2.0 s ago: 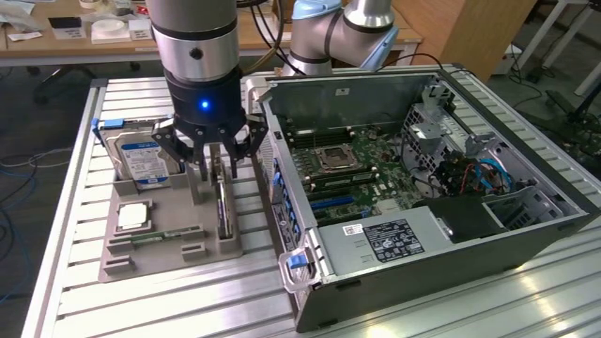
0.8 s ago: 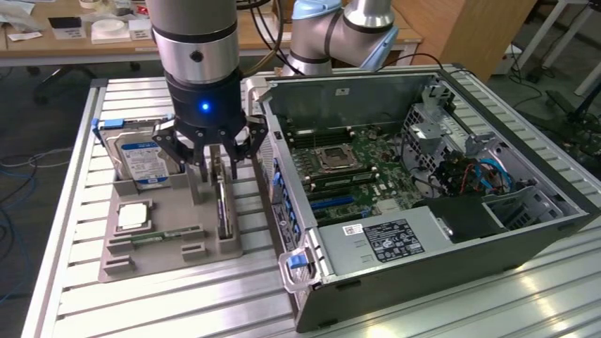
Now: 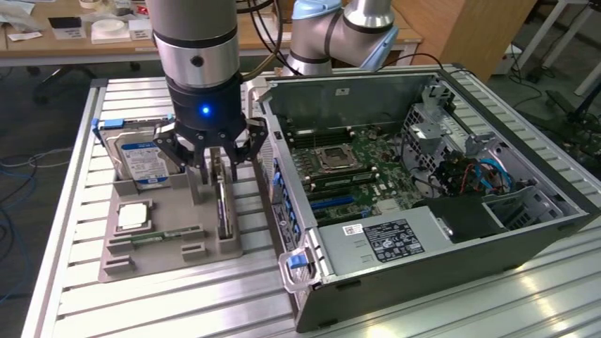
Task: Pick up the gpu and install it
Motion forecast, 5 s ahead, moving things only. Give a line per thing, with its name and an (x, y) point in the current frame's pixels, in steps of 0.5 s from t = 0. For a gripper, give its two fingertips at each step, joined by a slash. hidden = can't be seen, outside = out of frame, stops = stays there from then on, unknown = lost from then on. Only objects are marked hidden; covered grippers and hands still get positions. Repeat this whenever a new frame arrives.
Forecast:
gripper: (233, 178)/(207, 180) (233, 178)/(207, 180) (233, 180)/(207, 182) (233, 180)/(207, 182) (233, 180)/(207, 183) (234, 182)/(208, 185) (234, 182)/(208, 185) (234, 184)/(208, 187) (234, 187)/(209, 189) stops

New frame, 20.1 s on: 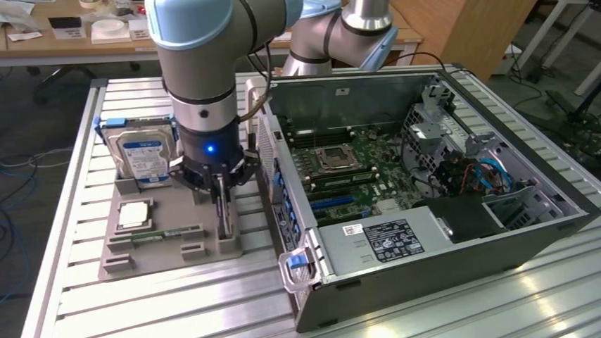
graphics card: (223, 201) (222, 198) (222, 194) (221, 190) (220, 187) (220, 185) (220, 185) (219, 184) stops
gripper: (227, 198)/(216, 199) (226, 194)/(216, 195) (226, 189)/(215, 190) (225, 184)/(214, 186) (225, 180)/(214, 182) (224, 179)/(213, 180) (224, 179)/(213, 180) (224, 178)/(213, 180) (224, 177)/(213, 178) stops

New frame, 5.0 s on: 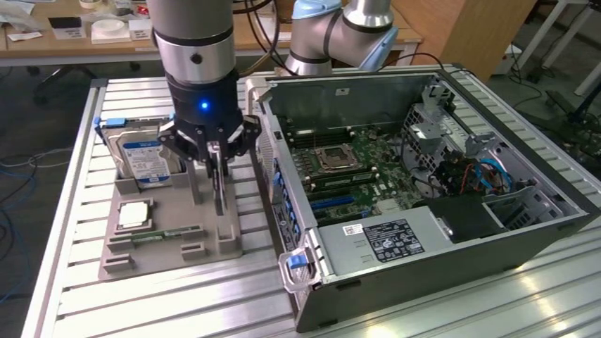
graphics card: (219, 179) (218, 176) (218, 173) (217, 170) (217, 169) (217, 168) (216, 165) (216, 161) (215, 157) stops
gripper: (224, 172)/(212, 173) (223, 169)/(212, 170) (223, 166)/(211, 167) (223, 162)/(211, 164) (223, 161)/(211, 163) (223, 161)/(211, 162) (222, 159)/(210, 160) (222, 154)/(209, 155) (221, 148)/(209, 149) stops

